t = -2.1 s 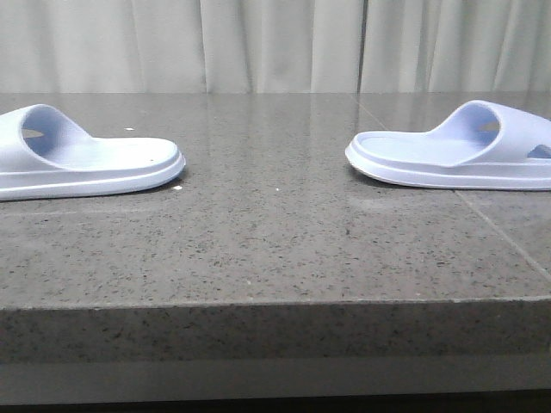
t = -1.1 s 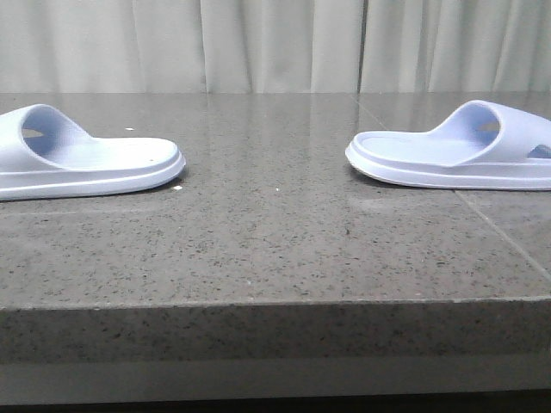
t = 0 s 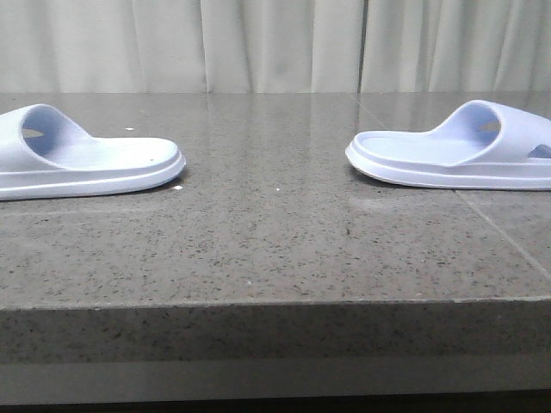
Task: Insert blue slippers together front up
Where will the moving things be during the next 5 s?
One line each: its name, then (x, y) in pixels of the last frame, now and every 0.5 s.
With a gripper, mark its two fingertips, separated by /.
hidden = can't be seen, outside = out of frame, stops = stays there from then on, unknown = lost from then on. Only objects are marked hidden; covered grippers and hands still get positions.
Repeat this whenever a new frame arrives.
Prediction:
light blue slipper: (69, 157) (69, 157) (69, 157) (69, 157) (69, 157) (69, 157) (69, 157) (69, 157) (75, 150) (81, 142) (111, 116)

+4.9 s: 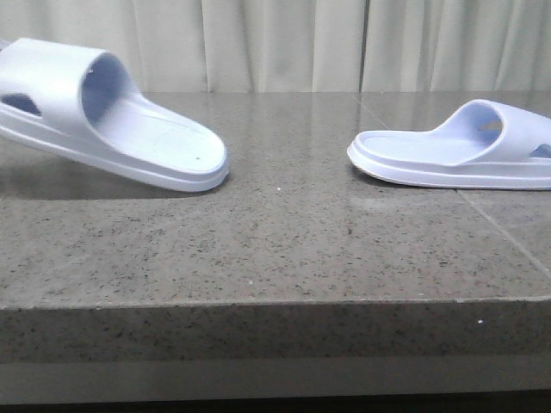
light blue slipper: (96, 118) (159, 109) (160, 109) (160, 109) (160, 110) (160, 110) (160, 110) (160, 110) (190, 121) (237, 139) (230, 147)
light blue slipper: (469, 151) (469, 151) (469, 151) (469, 151) (469, 151) (468, 133) (467, 103) (465, 73) (457, 69) (445, 81) (344, 118)
left gripper: outside (65, 41)/(44, 67) (69, 42)/(48, 69) (69, 42)/(48, 69) (69, 42)/(48, 69) (69, 42)/(48, 69) (69, 42)/(48, 69) (69, 42)/(48, 69) (101, 63)/(83, 87) (154, 97)/(138, 117) (149, 114)/(135, 133)

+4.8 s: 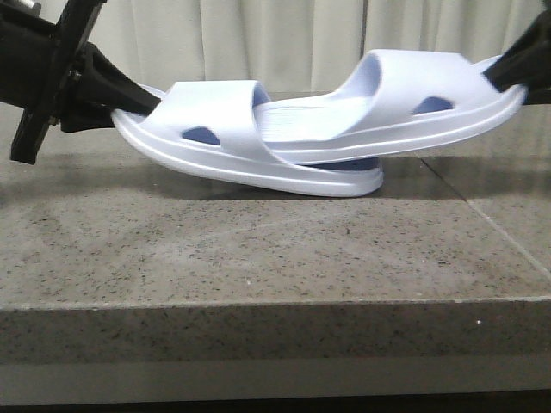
light blue slipper: (239, 144) (217, 152) (239, 151) (251, 150) (248, 153) (249, 159) stops
light blue slipper: (389, 113) (287, 125) (318, 122) (334, 120) (328, 122) (324, 123) stops
left gripper: (158, 105)/(144, 125) (138, 125)/(124, 144) (158, 119)/(144, 138) (169, 115)/(154, 135) (170, 115)/(150, 144) (175, 114)/(146, 157) outside outside outside outside outside
right gripper: (485, 78)/(499, 102) (368, 99)/(381, 119) (400, 79)/(420, 103) (420, 66)/(443, 94) outside outside outside outside outside outside outside

